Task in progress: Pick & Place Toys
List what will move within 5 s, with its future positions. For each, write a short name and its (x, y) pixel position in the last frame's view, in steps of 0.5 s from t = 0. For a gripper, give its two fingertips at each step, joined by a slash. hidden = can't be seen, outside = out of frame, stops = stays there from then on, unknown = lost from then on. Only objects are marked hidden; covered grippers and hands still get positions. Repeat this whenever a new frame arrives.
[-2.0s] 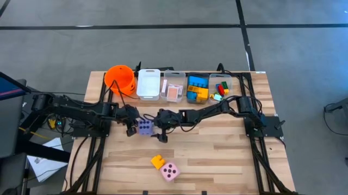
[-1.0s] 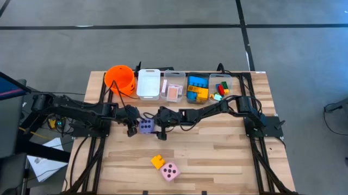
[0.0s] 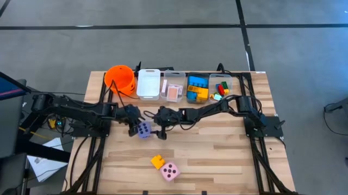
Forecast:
robot's left gripper: (142, 123)/(142, 123) (142, 122)/(142, 122) (145, 122)/(145, 122) (146, 122)/(146, 122) (147, 121)/(147, 121) (150, 122)/(150, 122) (147, 119)/(147, 119) (146, 119)/(146, 119) (139, 111)/(139, 111) (132, 123)/(132, 123) (134, 124)/(134, 124)

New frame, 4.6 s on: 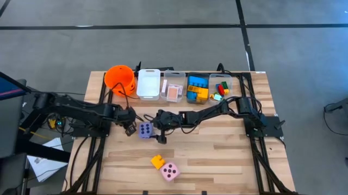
purple die: (145, 130) (145, 130) (146, 130) (146, 130) (145, 130) (147, 130) (148, 130) (148, 130) (149, 130) (150, 131) (151, 125)
robot's left gripper: (132, 123)/(132, 123) (134, 124)/(134, 124) (136, 123)/(136, 123) (136, 123)/(136, 123) (136, 131)/(136, 131) (141, 132)/(141, 132) (141, 130)/(141, 130) (142, 129)/(142, 129) (143, 129)/(143, 129) (143, 128)/(143, 128) (141, 111)/(141, 111)

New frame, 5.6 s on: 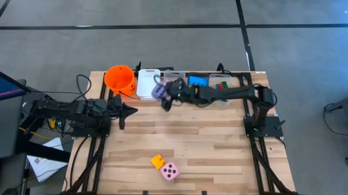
purple die: (160, 92) (157, 86) (152, 82) (147, 86) (145, 89) stops
robot's left gripper: (138, 109)/(138, 109) (138, 110)/(138, 110) (138, 110)/(138, 110) (138, 110)/(138, 110) (138, 110)/(138, 110) (139, 111)/(139, 111) (142, 114)/(142, 114) (150, 118)/(150, 118) (153, 141)/(153, 141) (156, 157)/(156, 157) (165, 184)/(165, 184)
robot's right gripper: (158, 97)/(165, 87) (156, 87)/(162, 79) (150, 79)/(157, 71) (148, 84)/(154, 73) (148, 88)/(153, 76) (155, 121)/(159, 106) (176, 144)/(182, 129) (166, 169)/(166, 153) (169, 179)/(165, 162) (170, 177)/(169, 159) (170, 176)/(170, 159)

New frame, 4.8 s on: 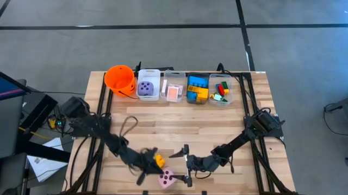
pink die: (167, 178) (166, 177) (166, 177) (167, 166) (171, 155) (173, 148) (173, 143) (173, 137) stops
yellow building block: (158, 162) (158, 162) (158, 161) (155, 157) (153, 155) stops
robot's left gripper: (163, 174)/(163, 174) (163, 187)/(163, 187) (165, 192)/(165, 192) (168, 184)/(168, 184) (166, 158)/(166, 158) (169, 165)/(169, 165) (179, 162)/(179, 162) (175, 148)/(175, 148) (167, 142)/(167, 142) (161, 140)/(161, 140) (165, 129)/(165, 129)
robot's right gripper: (169, 175)/(169, 157) (170, 176)/(170, 159) (173, 179)/(174, 162) (173, 178)/(174, 161) (173, 178)/(174, 162) (176, 178)/(177, 161) (184, 168)/(187, 151) (186, 158)/(191, 143) (182, 145)/(188, 132) stops

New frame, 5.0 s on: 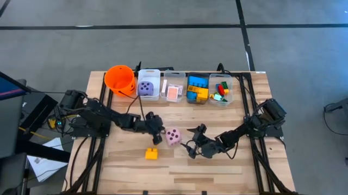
pink die: (173, 136) (173, 136) (173, 136) (176, 135) (176, 135) (175, 134) (175, 134) (176, 133) (174, 131) (170, 116) (169, 93)
robot's left gripper: (165, 129)/(165, 129) (154, 134)/(154, 134) (161, 140)/(161, 140) (168, 131)/(168, 131) (166, 134)/(166, 134) (166, 134)/(166, 134) (166, 134)/(166, 134) (168, 133)/(168, 133) (168, 134)/(168, 134) (158, 113)/(158, 113) (149, 102)/(149, 102)
robot's right gripper: (181, 143)/(187, 130) (181, 143)/(187, 130) (181, 143)/(187, 130) (181, 143)/(187, 130) (182, 142)/(189, 129) (178, 141)/(183, 128) (177, 141)/(181, 127) (176, 138)/(181, 126) (176, 136)/(180, 127) (170, 122)/(175, 114) (171, 98)/(178, 91)

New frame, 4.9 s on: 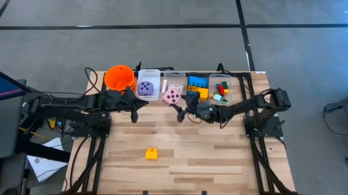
pink die: (172, 97) (160, 77) (157, 74) (153, 71) (150, 68) (150, 73) (150, 77) stops
robot's left gripper: (149, 102)/(149, 102) (149, 102)/(149, 102) (149, 103)/(149, 103) (148, 104)/(148, 104) (148, 104)/(148, 104) (148, 104)/(148, 104) (148, 104)/(148, 104) (148, 104)/(148, 104) (150, 123)/(150, 124) (156, 149)/(152, 159) (158, 145)/(155, 156)
robot's right gripper: (172, 102)/(179, 95) (160, 84)/(165, 77) (147, 82)/(152, 75) (148, 75)/(154, 68) (151, 73)/(157, 66) (150, 75)/(158, 65) (148, 80)/(156, 70) (158, 123)/(161, 108) (164, 158)/(167, 141) (163, 157)/(168, 141) (161, 152)/(167, 136)

